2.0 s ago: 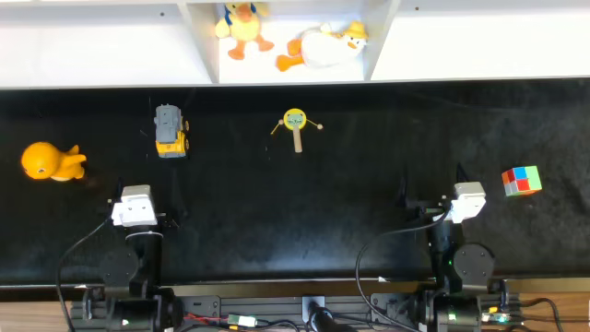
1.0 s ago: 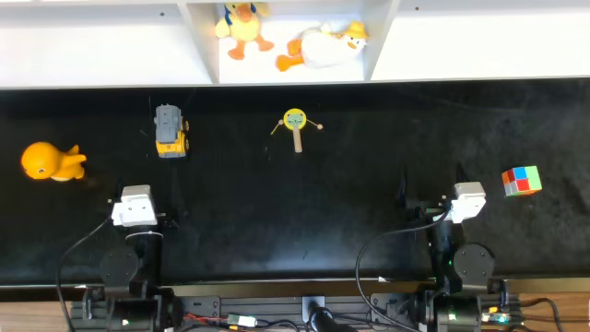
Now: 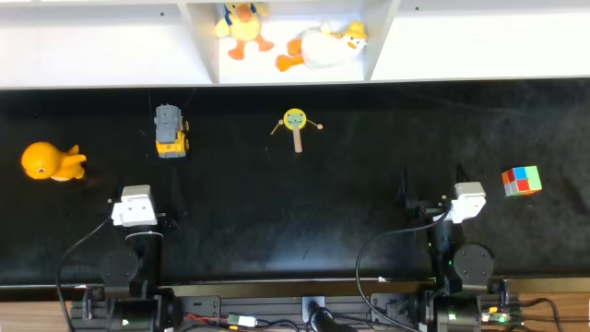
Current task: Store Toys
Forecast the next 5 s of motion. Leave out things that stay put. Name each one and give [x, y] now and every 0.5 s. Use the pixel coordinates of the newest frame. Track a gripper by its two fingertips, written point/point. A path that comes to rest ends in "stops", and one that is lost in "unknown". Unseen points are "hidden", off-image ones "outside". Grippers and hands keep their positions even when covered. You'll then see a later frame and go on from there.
robot's left gripper: [125, 172]/[176, 170] [127, 179]/[178, 177] [120, 177]/[172, 175] [99, 192]/[151, 181] [86, 192]/[137, 178] [62, 208]/[111, 185] [46, 198]/[100, 181] [31, 193]/[83, 174] [14, 189]/[68, 175] [7, 188]/[59, 179] [10, 184]/[62, 176]

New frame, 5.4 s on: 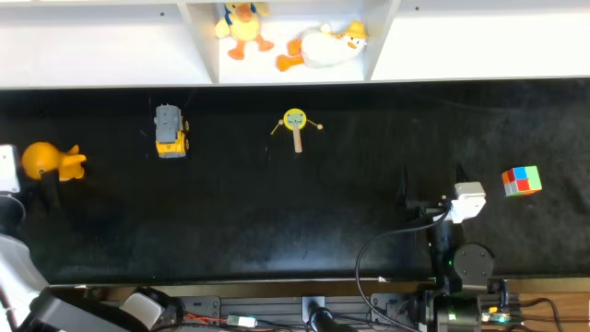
orange rubber dinosaur toy: [53, 162] [52, 162] [51, 162] [50, 160] [52, 148] [53, 136] [34, 108] [15, 89] [27, 73] [27, 60] [32, 59]
robot's left gripper: [5, 179]/[56, 172] [16, 175]/[63, 169] [18, 169]/[52, 164] [33, 167]/[44, 165] [42, 164]/[47, 163] [40, 142]/[43, 141] [20, 108]/[23, 107] [0, 97]/[4, 95] [14, 81]/[17, 80] [14, 68]/[17, 66] [20, 66]/[23, 65]

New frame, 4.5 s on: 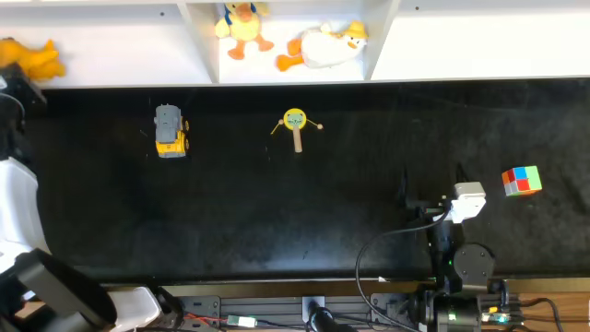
orange rubber dinosaur toy: [27, 60] [32, 59] [36, 58] [38, 56] [40, 54] stops
robot's left gripper: [14, 68]/[17, 66] [20, 66]/[23, 65] [21, 65]/[25, 64] [27, 60]/[30, 59] [30, 56]/[33, 55] [29, 54]/[32, 53] [34, 52]/[37, 51] [30, 51]/[41, 48] [18, 57]/[56, 45] [27, 62]/[72, 47] [32, 74]/[77, 59]

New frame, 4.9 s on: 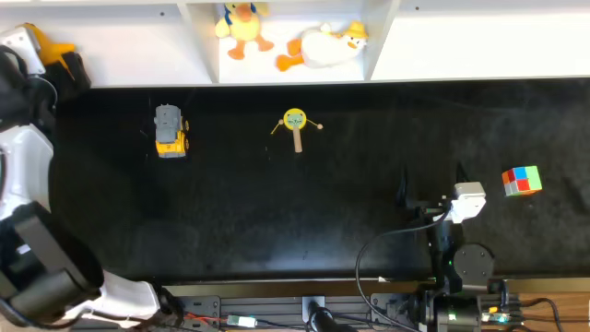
robot's left gripper: [34, 72]/[78, 57] [21, 80]/[69, 63] [48, 122]/[95, 105] [96, 144]/[141, 133] [110, 150]/[157, 143] [135, 149]/[180, 147] [152, 146]/[195, 145] [151, 138]/[192, 135] [149, 136]/[190, 132] [155, 136]/[184, 133] [159, 134]/[178, 132]

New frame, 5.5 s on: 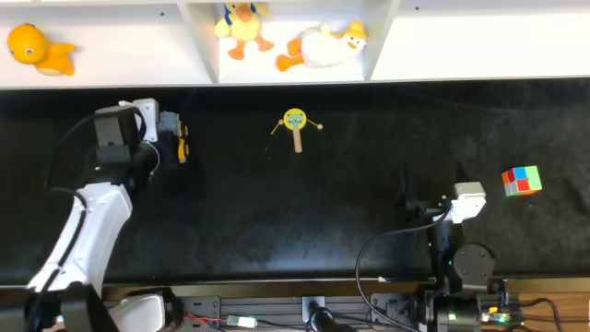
yellow and gray toy truck: [170, 138] [164, 142] [161, 137] [155, 121] [149, 103] [146, 83] [146, 68] [147, 59] [148, 55] stops
robot's left gripper: [159, 143]/[177, 140] [154, 146]/[171, 144] [150, 143]/[168, 140] [144, 130]/[163, 127] [134, 105]/[154, 103] [134, 87]/[153, 85] [135, 72]/[154, 70] [136, 64]/[155, 61] [138, 59]/[156, 56] stops

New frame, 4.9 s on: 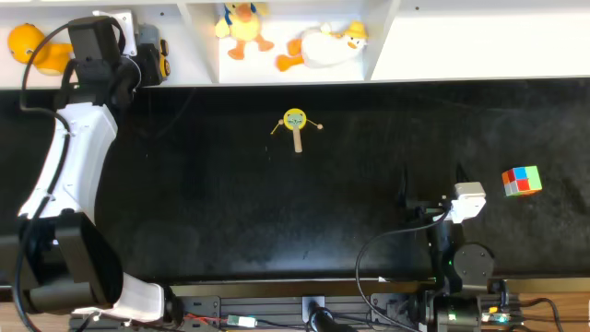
robot's left gripper: [137, 56]/[158, 54] [128, 61]/[169, 55] [131, 69]/[176, 64] [125, 99]/[173, 93] [117, 134]/[167, 128] [119, 154]/[168, 147] [129, 159]/[177, 156] [126, 166]/[176, 163] [125, 173]/[175, 169] stops

